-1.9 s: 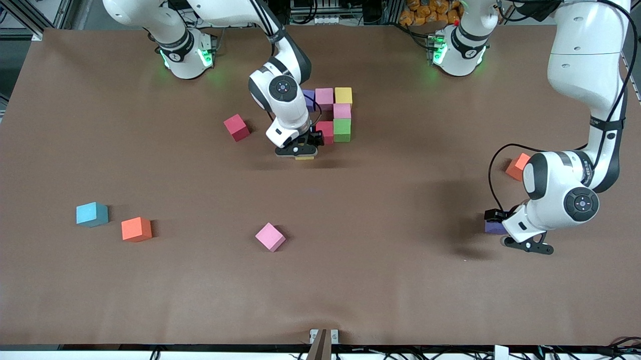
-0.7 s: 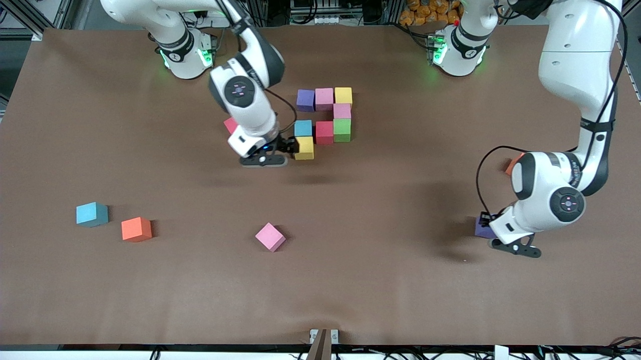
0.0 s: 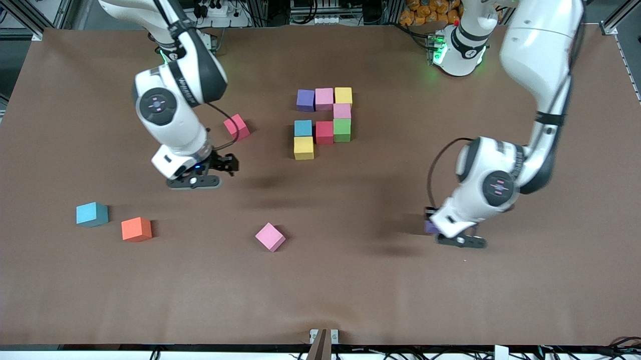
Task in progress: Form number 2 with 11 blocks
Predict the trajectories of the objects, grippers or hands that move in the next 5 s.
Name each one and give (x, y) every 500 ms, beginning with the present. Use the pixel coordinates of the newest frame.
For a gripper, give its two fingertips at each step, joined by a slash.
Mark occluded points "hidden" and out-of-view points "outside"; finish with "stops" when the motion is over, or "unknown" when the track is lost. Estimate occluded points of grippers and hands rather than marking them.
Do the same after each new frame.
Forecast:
purple block: (434, 224) (373, 207) hidden hidden hidden hidden hidden hidden hidden hidden hidden
robot's left gripper: (434, 221)/(449, 222) (366, 201)/(381, 200) (331, 188)/(346, 186) (313, 178)/(327, 175) (306, 171)/(319, 169) (302, 168)/(315, 167) (300, 164)/(314, 164) (300, 164)/(313, 163) (300, 165)/(314, 164) (300, 165)/(313, 164) (294, 164)/(317, 163)
robot's right gripper: (204, 174)/(232, 173) (156, 182)/(189, 179) (124, 191)/(157, 191) (144, 217)/(177, 214) (173, 229)/(204, 222) (176, 234)/(205, 223) (176, 235)/(205, 223) (175, 243)/(203, 229) (126, 234)/(153, 227) (120, 229)/(146, 223) (117, 229)/(144, 222)

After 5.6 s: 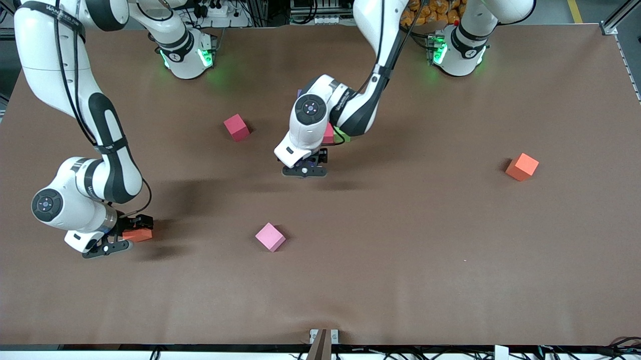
orange block: (137, 230) (139, 231) (147, 238) (196, 231) (263, 202) (297, 179) (315, 167) (325, 163) stops
robot's left gripper: (288, 163)/(315, 164) (322, 172)/(352, 174) (396, 182)/(430, 183) (475, 177)/(509, 179) (494, 166)/(525, 173) (506, 160)/(534, 173) (516, 164)/(542, 178) (514, 160)/(539, 174) stops
robot's right gripper: (123, 233)/(150, 227) (129, 234)/(147, 229) (136, 242)/(153, 236) (185, 236)/(203, 225) (255, 206)/(269, 192) (298, 179)/(306, 164) (312, 173)/(316, 158) (325, 169)/(328, 154) stops

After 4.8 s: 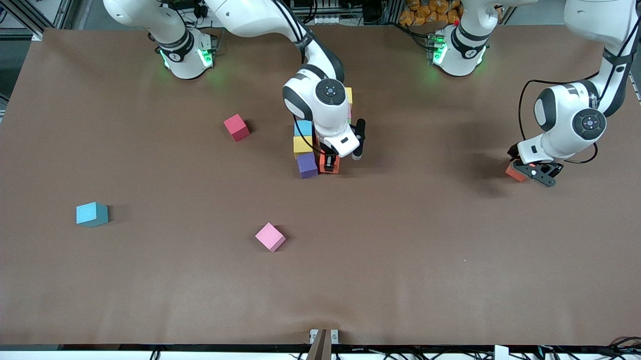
orange block: (522, 167) (521, 168) (517, 174) (517, 185) (519, 195) (519, 201) (511, 201) (498, 205) (493, 209) (481, 206) (452, 197)
robot's left gripper: (513, 160)/(538, 173) (513, 161)/(534, 173) (515, 168)/(529, 175) (512, 181)/(528, 188) (515, 190)/(532, 196) (514, 195)/(531, 201) (506, 195)/(523, 201) (487, 199)/(504, 202) (488, 205)/(505, 207) (481, 205)/(498, 205) (446, 196)/(460, 190)
robot's right gripper: (330, 169)/(332, 154) (328, 169)/(330, 155) (327, 169)/(329, 155) (326, 169)/(328, 155) (325, 171)/(326, 156) (323, 174)/(323, 159) (325, 172)/(325, 156) (325, 170)/(325, 154) (324, 172)/(324, 151) stops

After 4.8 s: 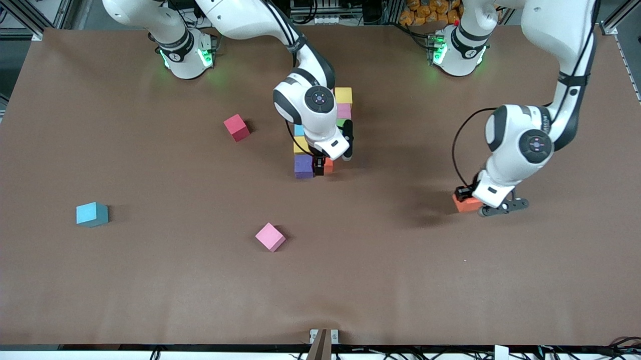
orange block: (467, 201) (432, 190) (398, 177) (372, 173) (357, 168) (351, 165) (346, 164) (344, 164) stops
robot's left gripper: (461, 200)/(477, 197) (427, 193)/(439, 184) (396, 183)/(403, 170) (370, 181)/(372, 166) (357, 174)/(356, 159) (350, 172)/(349, 157) (345, 171)/(345, 156) (343, 171)/(342, 157) (341, 170)/(341, 156) stops
robot's right gripper: (320, 172)/(321, 149) (311, 173)/(314, 150) (280, 181)/(290, 157) (246, 196)/(266, 175) (205, 208)/(233, 198) (177, 207)/(207, 202) (152, 211)/(183, 208) (135, 206)/(167, 205) (114, 198)/(150, 197) (73, 187)/(110, 190) (62, 184)/(100, 187)

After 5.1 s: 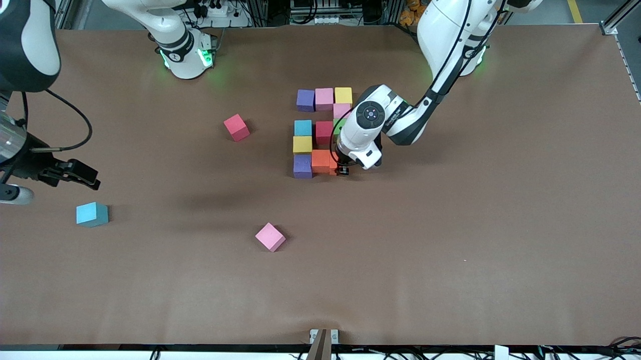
robot's left gripper: (337, 171)/(337, 156) (338, 174)/(339, 151) (335, 168)/(339, 144) (338, 167)/(342, 143) (339, 169)/(344, 144) (359, 173)/(373, 150) (404, 168)/(432, 154) (448, 158)/(485, 154) (526, 145)/(571, 144) (555, 135)/(601, 133) (549, 144)/(595, 144)
robot's right gripper: (60, 183)/(97, 187) (57, 179)/(95, 182) (38, 160)/(76, 164) (18, 150)/(56, 157) (11, 149)/(49, 157) (15, 149)/(53, 157) (15, 149)/(54, 157) (16, 150)/(55, 157) stops

